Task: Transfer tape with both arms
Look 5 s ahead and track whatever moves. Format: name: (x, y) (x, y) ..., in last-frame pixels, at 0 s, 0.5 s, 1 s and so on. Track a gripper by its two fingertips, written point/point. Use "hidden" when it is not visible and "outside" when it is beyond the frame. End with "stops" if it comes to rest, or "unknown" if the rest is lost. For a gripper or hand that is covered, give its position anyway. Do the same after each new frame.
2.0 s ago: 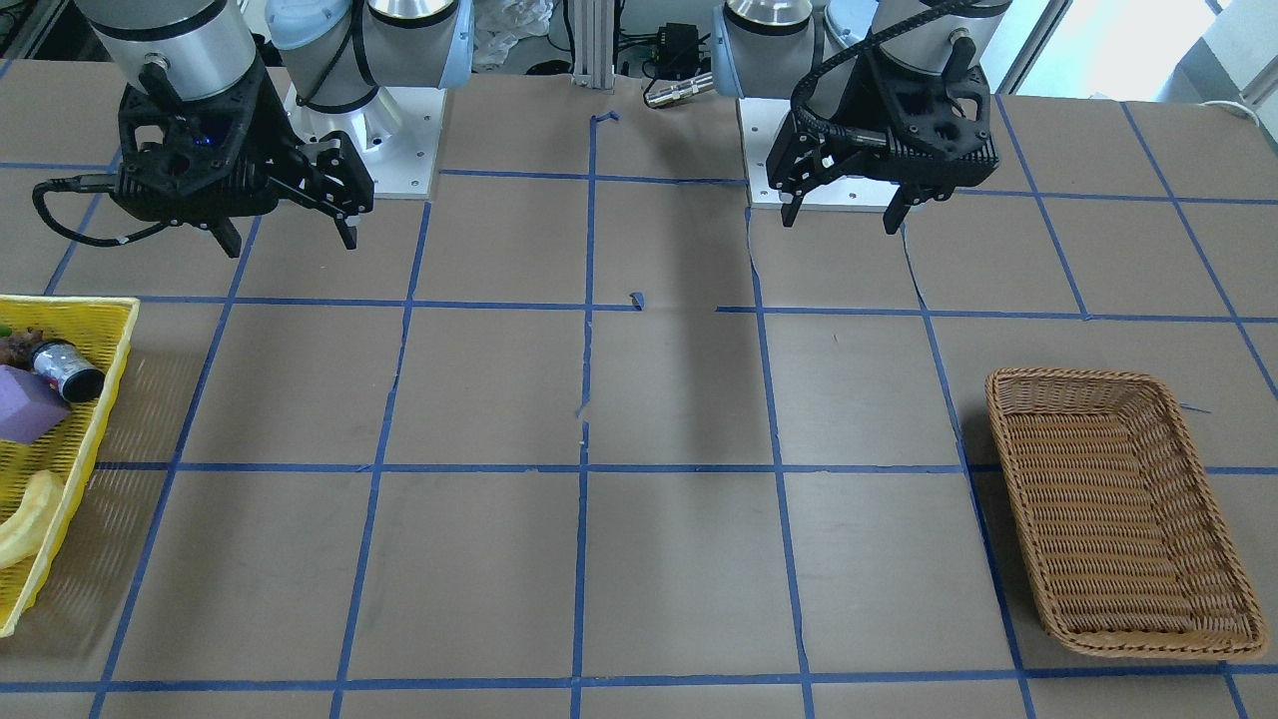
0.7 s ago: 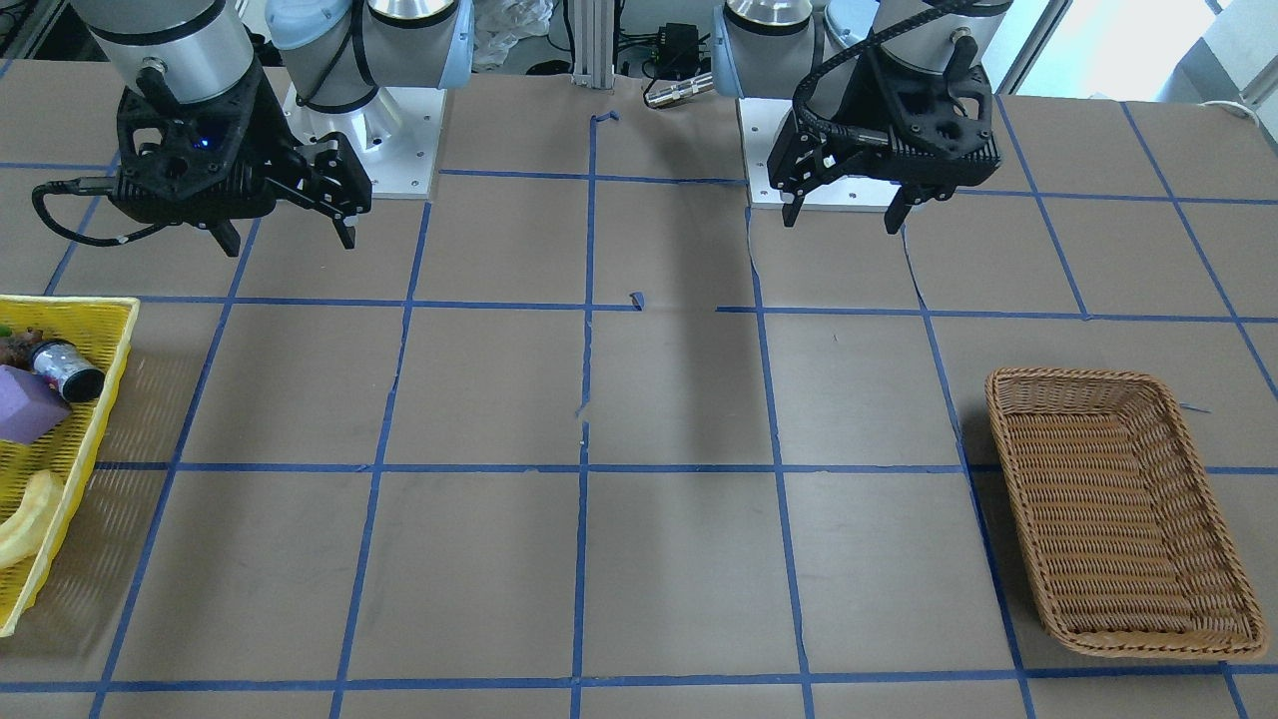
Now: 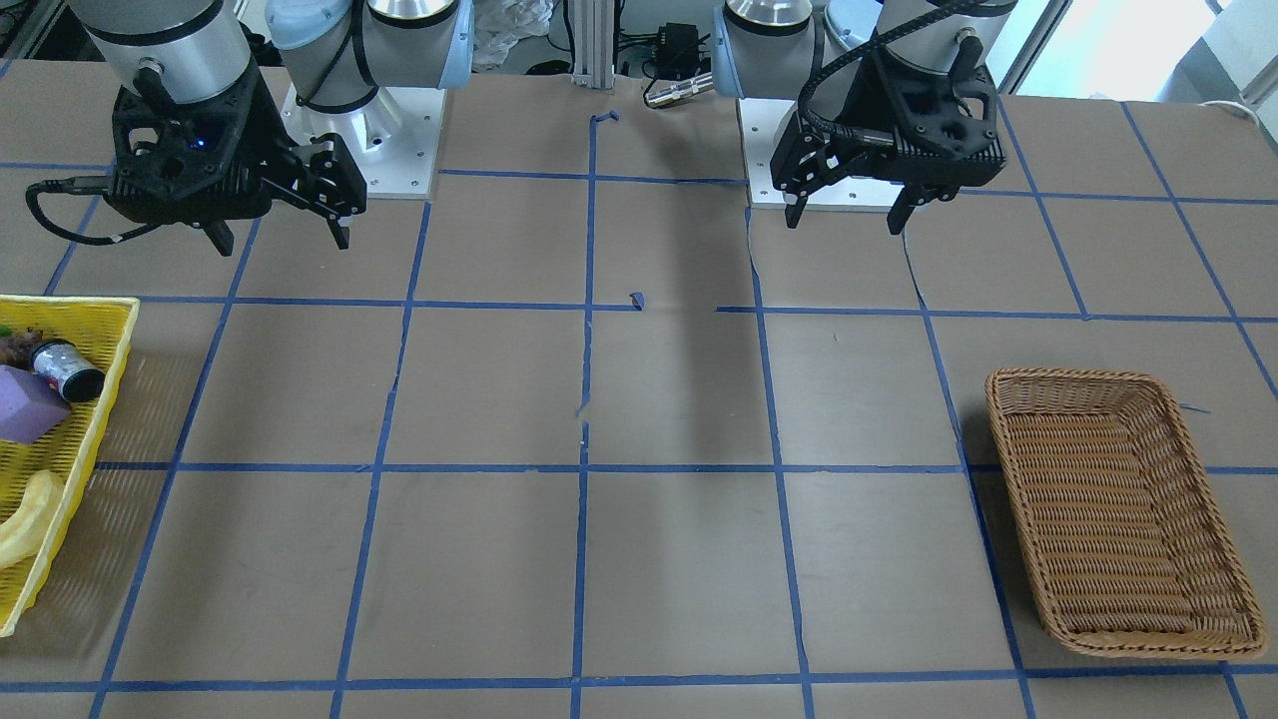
robot's right gripper: (341, 242)/(234, 248) (338, 243)/(230, 249) (314, 246)/(207, 249) (142, 295)/(41, 312) outside outside outside outside outside outside outside

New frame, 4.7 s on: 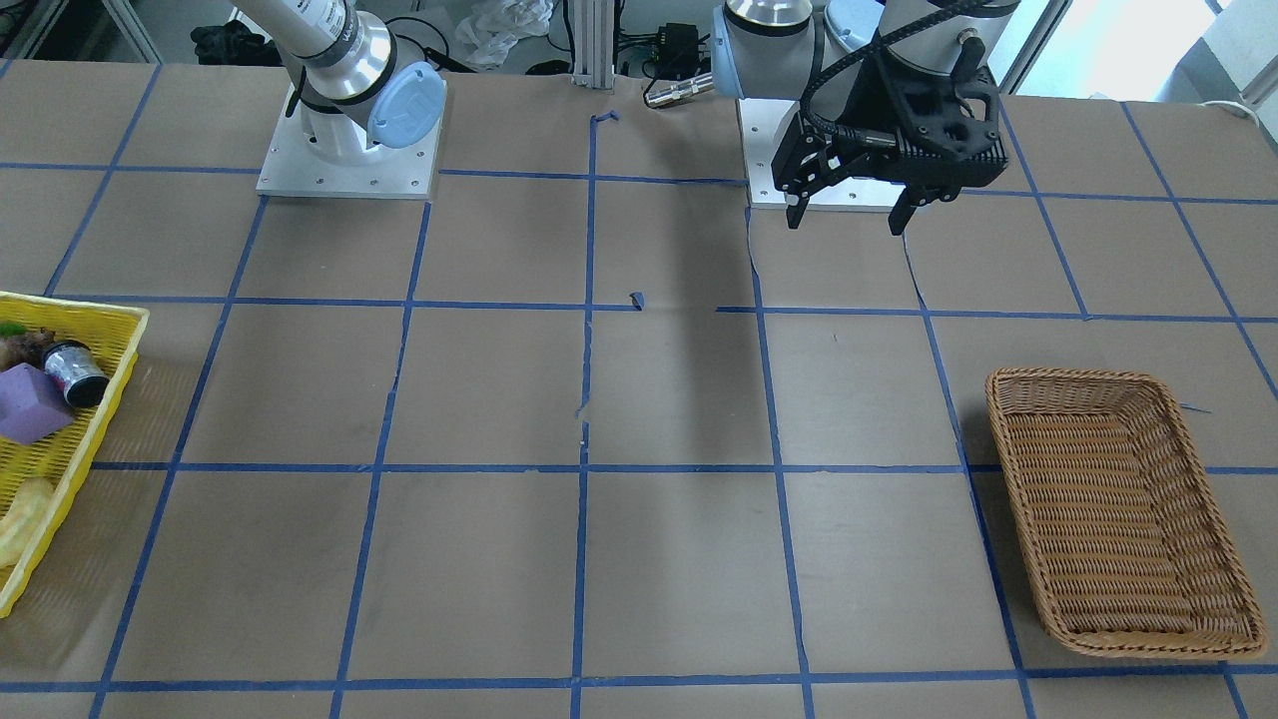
yellow tape roll: hidden hidden hidden (472, 486) (562, 475) (612, 468) (618, 466) (621, 465) (621, 465) (626, 471) (651, 478)
robot's left gripper: (887, 229)/(794, 224) (887, 229)/(794, 224) (887, 229)/(794, 224) (888, 230)/(795, 225) (888, 230)/(795, 225) (888, 230)/(794, 225) (880, 262)/(791, 263) (785, 366)/(727, 409) (692, 406)/(651, 461) (664, 426)/(624, 465) (681, 455)/(667, 462)
robot's right gripper: outside outside (264, 423)/(241, 427) (539, 471)/(519, 475) (638, 458)/(621, 463) (653, 449)/(617, 461) (524, 451)/(436, 466) (315, 394)/(212, 397) (278, 302)/(168, 303) (305, 262)/(195, 264) (319, 243)/(209, 247)

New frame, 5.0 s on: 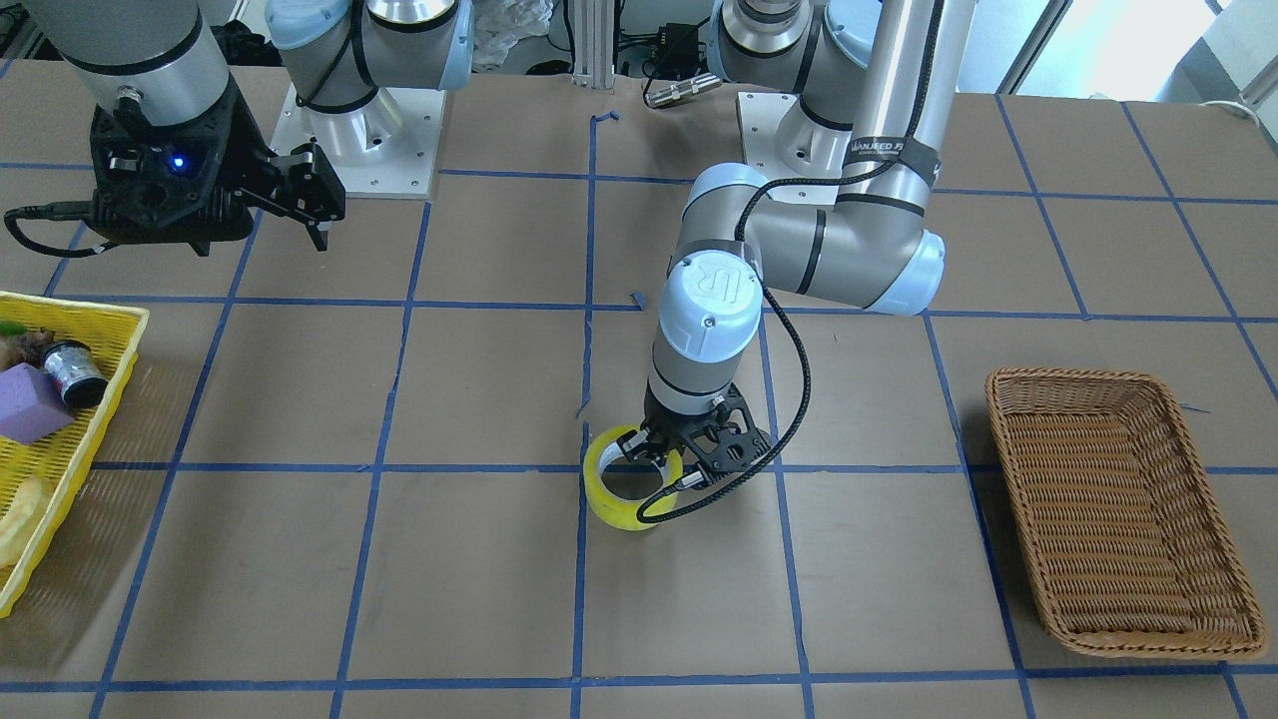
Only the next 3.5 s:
yellow tape roll: (631, 477) (839, 484) (1047, 490) (1137, 512) (1130, 522) stops
robot's left gripper: (673, 452)/(659, 460) (850, 456)/(832, 459) (1116, 482)/(1096, 478) (1194, 522)/(1173, 517) (1197, 500)/(1124, 480) (1095, 371)/(1002, 359) (954, 240)/(853, 235) (911, 213)/(813, 209)
robot's right gripper: (319, 244)/(209, 248) (313, 236)/(202, 239) (313, 231)/(202, 234) (310, 235)/(199, 238) (311, 235)/(200, 238) (338, 227)/(230, 236) stops

